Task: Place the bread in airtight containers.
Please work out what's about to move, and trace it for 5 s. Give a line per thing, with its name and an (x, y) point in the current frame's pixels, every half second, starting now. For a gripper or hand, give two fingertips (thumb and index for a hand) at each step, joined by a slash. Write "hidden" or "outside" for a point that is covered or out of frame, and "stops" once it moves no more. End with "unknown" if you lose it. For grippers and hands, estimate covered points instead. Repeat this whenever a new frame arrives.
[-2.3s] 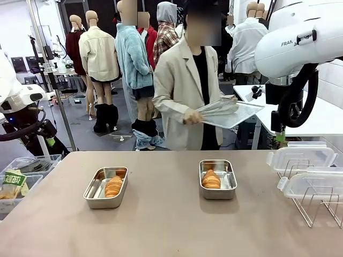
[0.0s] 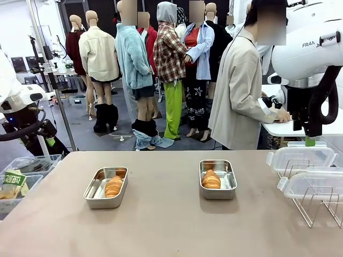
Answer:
hand on the left: (288, 114)/(290, 118) (267, 120)/(267, 124) (217, 137)/(214, 139) (194, 146)/(191, 150) (178, 149)/(175, 153) outside outside outside outside outside outside
hand on the right: (265, 95)/(269, 99) (263, 96)/(267, 98) (256, 103)/(258, 107) (239, 112)/(241, 116) (233, 139)/(236, 143) outside outside outside outside outside outside
robot's right gripper: (299, 131)/(310, 145) (299, 131)/(310, 145) (299, 131)/(310, 145) (299, 131)/(310, 145) (299, 131)/(310, 145) (299, 131)/(310, 145) (299, 131)/(310, 145) (299, 131)/(310, 145) (299, 131)/(310, 146) (320, 144)/(333, 161) (321, 160)/(336, 176)

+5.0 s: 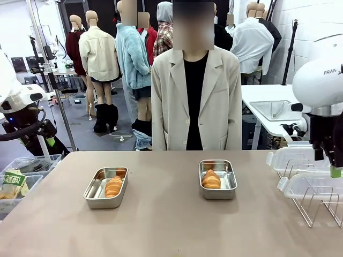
clear plastic lid: (316, 185) (316, 185) (316, 185) (316, 185) (315, 183) (315, 181) (313, 178) (309, 149) (270, 125) (241, 110) (241, 107)
hand on the right: outside outside outside outside outside outside outside outside outside (226, 122)/(222, 130) (237, 113)/(236, 118)
robot's right gripper: (321, 160)/(336, 176) (315, 163)/(329, 180) (312, 163)/(325, 181) (310, 168)/(322, 184) (312, 174)/(318, 182) (314, 178)/(315, 179) (313, 176)/(313, 177) (313, 144)/(314, 146) (265, 110)/(266, 112) (239, 106)/(240, 108) (240, 104)/(241, 106)

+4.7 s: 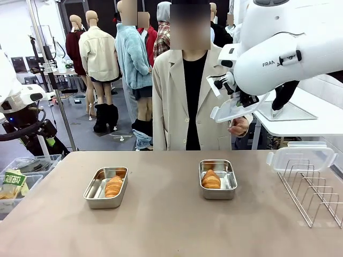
clear plastic lid: (240, 107) (242, 107) (240, 106) (233, 108) (225, 109) (219, 112) (214, 115) (215, 119) (214, 123) (217, 146) (219, 169)
hand on the left: outside outside outside outside outside outside outside outside (199, 121)/(197, 128) (202, 142)/(197, 149) (205, 169)/(195, 176)
hand on the right: (234, 119)/(229, 129) (239, 110)/(239, 114) (238, 109)/(238, 113) (231, 110)/(231, 113) (225, 110)/(224, 114) (219, 111)/(218, 115) (215, 115)/(214, 118) (222, 118)/(220, 122) (230, 122)/(228, 131) (233, 141)/(237, 147) (234, 161)/(242, 165)
robot's right gripper: (239, 104)/(240, 105) (240, 105)/(241, 106) (241, 103)/(244, 108) (280, 91)/(294, 104) (299, 96)/(318, 108) (298, 104)/(314, 115) stops

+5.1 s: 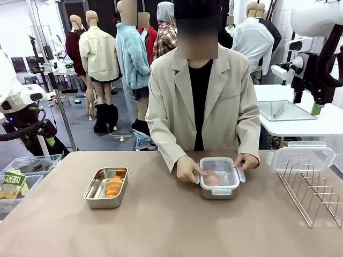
hand on the left: (205, 174)/(195, 181) (207, 176)/(201, 184) (208, 178)/(207, 188) (216, 180)/(214, 187) (223, 184)/(220, 194) (223, 185)/(220, 195) (198, 156)/(195, 164) outside outside outside outside
hand on the right: (234, 165)/(242, 169) (232, 172)/(241, 180) (229, 178)/(239, 192) (225, 176)/(233, 182) (212, 167)/(219, 173) (208, 164)/(215, 172) (216, 147)/(220, 153) outside outside outside outside
robot's right gripper: (298, 104)/(314, 115) (298, 104)/(314, 115) (298, 104)/(314, 115) (298, 104)/(314, 115) (298, 104)/(314, 115) (298, 104)/(314, 115) (298, 104)/(314, 115) (298, 104)/(314, 115) (298, 104)/(314, 115) (298, 104)/(314, 115) (293, 112)/(308, 123)

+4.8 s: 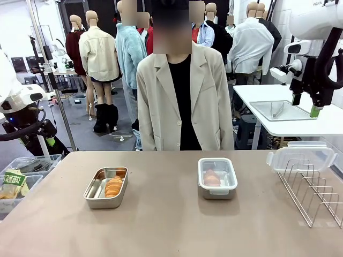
clear plastic lid: (302, 158) (302, 158) (302, 158) (302, 158) (302, 158) (301, 157) (300, 155) (298, 142) (297, 122) (253, 101) (233, 101)
robot's right gripper: (296, 106)/(312, 117) (289, 126)/(303, 136) (290, 136)/(304, 147) (288, 140)/(300, 152) (286, 145)/(296, 157) (288, 148)/(293, 155) (290, 151)/(291, 152) (291, 147)/(292, 148) (287, 116)/(288, 117) (248, 92)/(249, 93) (226, 98)/(227, 99)

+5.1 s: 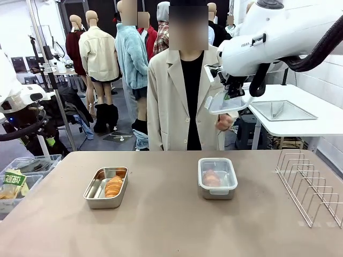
clear plastic lid: (230, 102) (232, 99) (240, 97) (247, 95) (239, 92) (217, 102) (212, 104) (209, 107) (205, 115) (191, 121) (157, 129)
hand on the left: outside outside outside outside outside outside outside outside (161, 140)/(157, 143) (165, 128)/(161, 133) (143, 126)/(139, 134)
hand on the right: (220, 117)/(217, 124) (227, 102)/(229, 104) (233, 100)/(236, 104) (240, 100)/(243, 103) (233, 97)/(236, 100) (214, 105)/(214, 109) (210, 107)/(208, 110) (210, 109)/(207, 112) (212, 114)/(211, 121) (204, 120)/(205, 129) (173, 129)/(174, 136)
robot's right gripper: (227, 97)/(228, 98) (227, 95)/(228, 96) (230, 95)/(231, 97) (265, 88)/(272, 96) (297, 94)/(312, 104) (303, 108)/(319, 115) stops

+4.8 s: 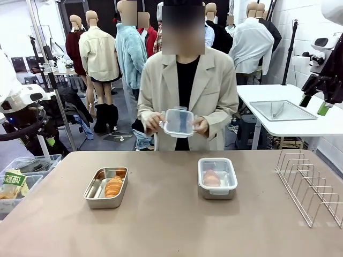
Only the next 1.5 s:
clear plastic lid: (179, 123) (124, 139) (113, 166) (106, 182)
hand on the left: (164, 120)/(159, 128) (112, 135)/(109, 143) (99, 164)/(92, 170) (91, 182)/(81, 186)
hand on the right: (193, 123)/(194, 130) (144, 140)/(144, 146) (131, 161)/(135, 167) (123, 175)/(130, 179)

